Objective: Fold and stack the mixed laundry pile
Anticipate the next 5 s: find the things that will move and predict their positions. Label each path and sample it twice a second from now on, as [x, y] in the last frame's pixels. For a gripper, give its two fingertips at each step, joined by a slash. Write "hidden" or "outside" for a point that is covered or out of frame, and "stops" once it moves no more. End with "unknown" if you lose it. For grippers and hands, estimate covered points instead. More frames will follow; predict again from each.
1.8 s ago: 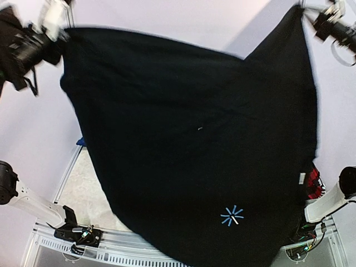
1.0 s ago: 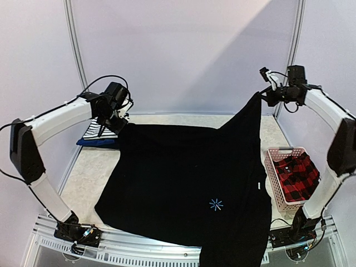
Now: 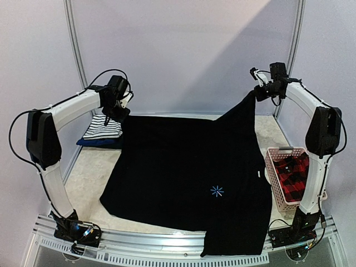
black t-shirt with blue starburst: [196, 169] [196, 174] [196, 176] [196, 181] [196, 187] [195, 188] stops
robot's left gripper: [120, 118]/[120, 118] [120, 127]/[120, 127] [116, 122]/[116, 122] [117, 122]/[117, 122] [120, 134]/[120, 134] [119, 126]/[119, 126] [118, 137]/[118, 137] [111, 140]/[110, 151] [127, 128]/[133, 133] [119, 174]/[127, 174] [117, 199]/[124, 199]
robot's right gripper: [253, 93]/[253, 93] [255, 104]/[255, 104] [260, 108]/[260, 108] [264, 116]/[264, 115] [259, 128]/[260, 128] [252, 144]/[253, 144] [249, 154]/[249, 154] [250, 169]/[250, 163] [246, 150]/[250, 146] [246, 157]/[250, 153] [246, 157]/[250, 153]

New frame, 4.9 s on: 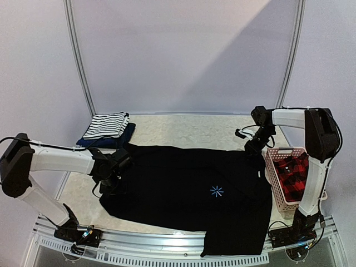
black t-shirt with blue starburst: [195, 190] [195, 194] [193, 195] [192, 195] [192, 195] [191, 194] [186, 192] [186, 192] [191, 187] stops
robot's left gripper: [116, 197]/[124, 197] [119, 209]/[126, 209] [106, 174]/[118, 172] [108, 152]/[118, 150] [117, 154]/[122, 153] [119, 150]/[119, 150] [111, 146]/[113, 146] [110, 161]/[115, 162] [110, 181]/[115, 181] [113, 168]/[119, 168] [110, 171]/[116, 170]
robot's right gripper: [246, 157]/[250, 153] [246, 157]/[250, 153] [247, 153]/[251, 149] [247, 150]/[253, 144] [248, 156]/[253, 149] [249, 156]/[254, 149] [248, 150]/[253, 143] [248, 153]/[251, 150] [248, 145]/[253, 140] [241, 140]/[246, 136] [232, 159]/[236, 154]

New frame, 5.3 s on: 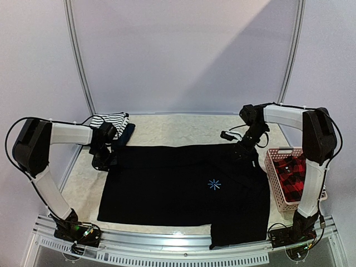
robot's left gripper: [108, 170]/[114, 170] [113, 164]/[114, 164] [113, 151]/[113, 151] [120, 157]/[121, 158] [104, 163]/[110, 164] [106, 179]/[111, 170] [113, 171]/[113, 159] [116, 165]/[115, 160] [114, 132]/[114, 132] [115, 142]/[116, 142] [99, 148]/[106, 148]
robot's right gripper: [232, 162]/[237, 157] [233, 166]/[237, 161] [233, 167]/[237, 162] [233, 167]/[237, 162] [231, 168]/[235, 164] [231, 169]/[235, 164] [231, 170]/[235, 165] [231, 170]/[235, 165] [232, 172]/[235, 167] [232, 173]/[236, 168] [237, 162]/[240, 158]

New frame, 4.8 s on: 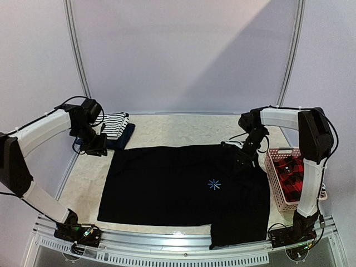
robot's left gripper: [102, 155]/[107, 155] [110, 170]/[116, 167] [112, 175]/[118, 170] [116, 171]/[121, 165] [113, 170]/[118, 165] [115, 175]/[119, 171] [116, 164]/[116, 164] [110, 152]/[110, 152] [113, 163]/[113, 163] [110, 172]/[110, 172] [106, 168]/[106, 168]
robot's right gripper: [235, 172]/[238, 168] [246, 173]/[250, 167] [245, 180]/[248, 174] [244, 181]/[246, 177] [244, 182]/[246, 179] [244, 182]/[245, 180] [244, 180]/[244, 180] [250, 171]/[250, 171] [255, 168]/[255, 168] [259, 180]/[259, 180] [260, 184]/[260, 184]

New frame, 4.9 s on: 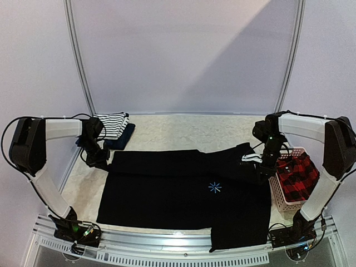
robot's left gripper: [107, 169]/[107, 169] [105, 178]/[108, 177] [116, 144]/[119, 143] [124, 154]/[125, 153] [122, 153]/[125, 152] [134, 137]/[138, 137] [132, 146]/[136, 146] [132, 146]/[135, 145] [129, 148]/[133, 148] [126, 157]/[130, 157] [119, 156]/[122, 156]
robot's right gripper: [260, 184]/[260, 184] [260, 189]/[260, 185] [240, 156]/[243, 152] [243, 154]/[247, 151] [248, 151]/[253, 149] [238, 154]/[243, 151] [235, 167]/[239, 166] [233, 169]/[233, 168] [227, 183]/[228, 179] [238, 143]/[242, 141] [244, 144]/[248, 142]

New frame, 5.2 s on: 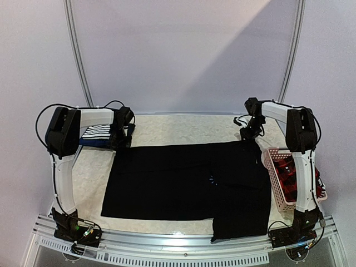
robot's left gripper: [121, 152]/[123, 152] [122, 142]/[125, 143] [130, 126]/[133, 128] [108, 182]/[109, 189] [105, 201]/[104, 209] [105, 208]/[104, 214] [104, 209]/[103, 216] [106, 209]/[105, 214] [107, 210]/[106, 212] [116, 190]/[116, 197] [101, 189]/[107, 193]
robot's right gripper: [244, 143]/[248, 140] [243, 140]/[248, 138] [252, 137]/[257, 131] [260, 176]/[260, 167] [257, 178]/[257, 169] [258, 179]/[257, 170] [258, 179]/[257, 171] [259, 180]/[258, 171] [261, 180]/[260, 171] [261, 180]/[260, 171] [260, 176]/[258, 167]

